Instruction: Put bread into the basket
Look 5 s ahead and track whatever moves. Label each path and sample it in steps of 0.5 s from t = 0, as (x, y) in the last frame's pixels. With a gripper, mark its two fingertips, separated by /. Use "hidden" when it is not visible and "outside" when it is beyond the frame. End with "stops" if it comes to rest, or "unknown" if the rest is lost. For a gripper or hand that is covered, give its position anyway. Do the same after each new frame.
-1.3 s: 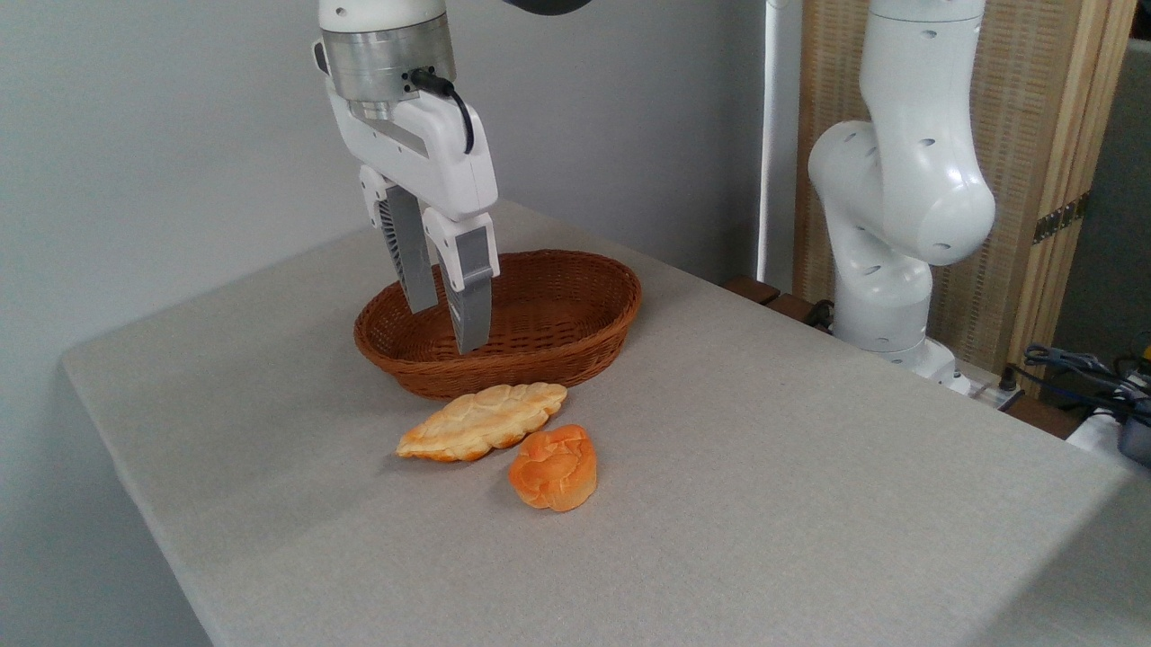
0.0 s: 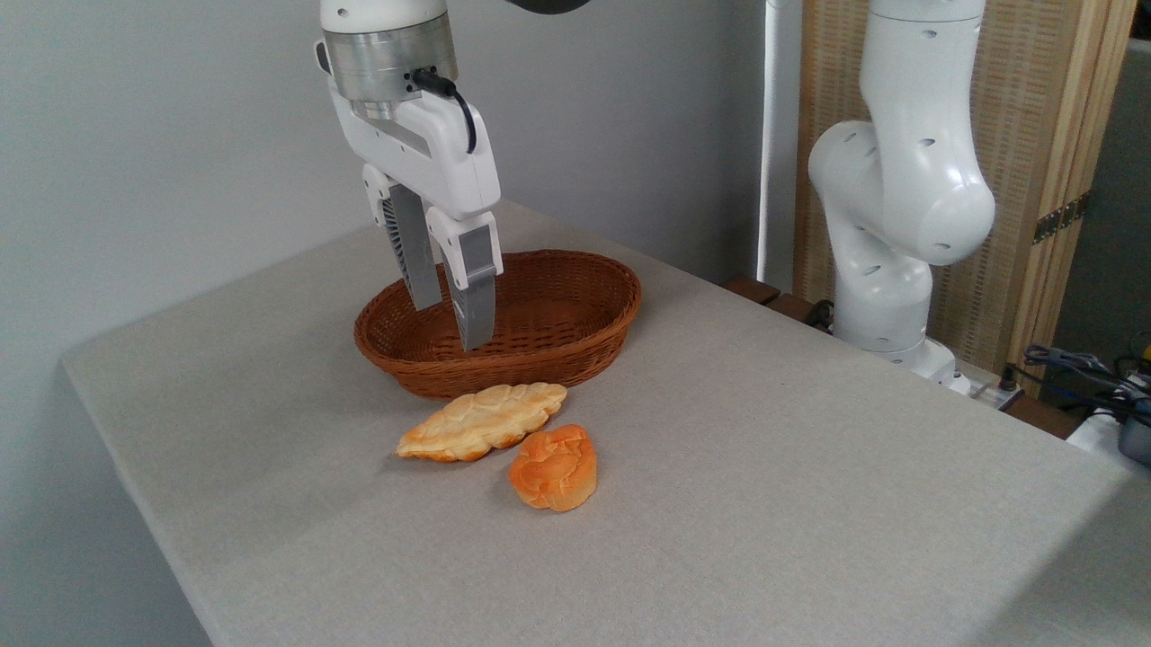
round orange bread bun: (554, 467) (554, 467) (554, 467) (554, 467) (554, 467) (554, 467) (555, 466) (556, 467) (547, 454) (505, 372) (484, 315)
white gripper with gray fingers: (428, 307)/(478, 345) (428, 307)/(478, 345) (432, 307)/(480, 347) (487, 366)/(533, 411) (522, 413)/(564, 460) (536, 440)/(574, 487) (538, 446)/(575, 492) (543, 452)/(572, 487) (539, 441)/(561, 467) (501, 361)/(517, 383) (483, 308)/(493, 327)

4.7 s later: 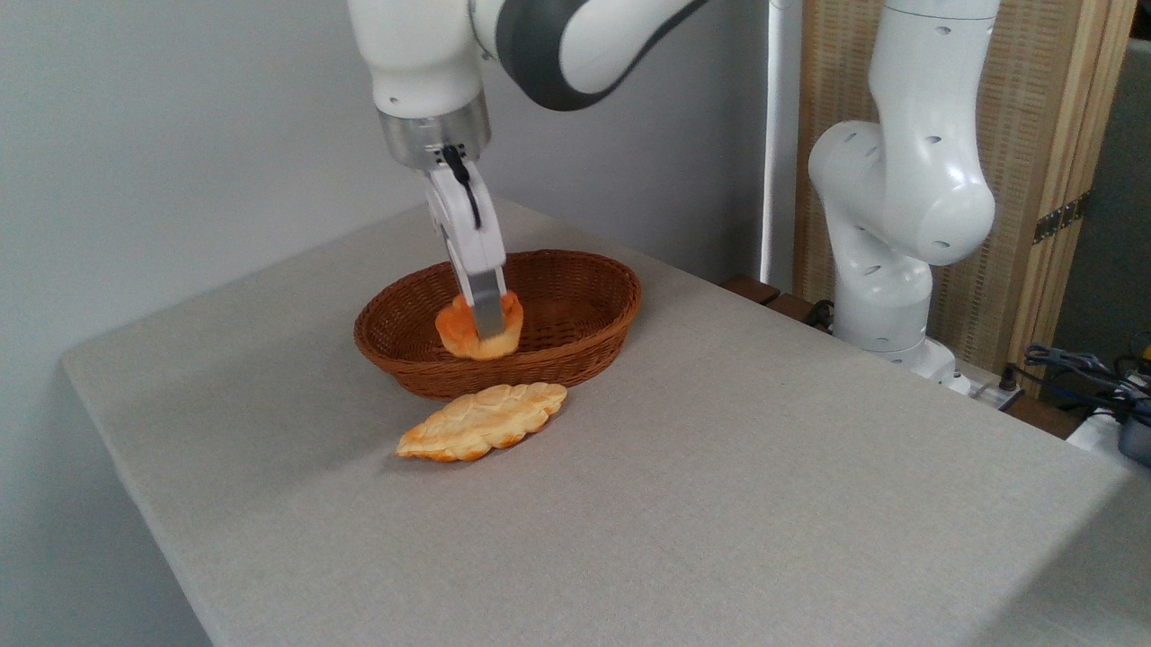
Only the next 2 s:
white gripper with gray fingers: (478, 315)/(491, 334) (486, 304)/(495, 322) (467, 293)/(486, 322) (448, 282)/(477, 322) (448, 301)/(494, 346)

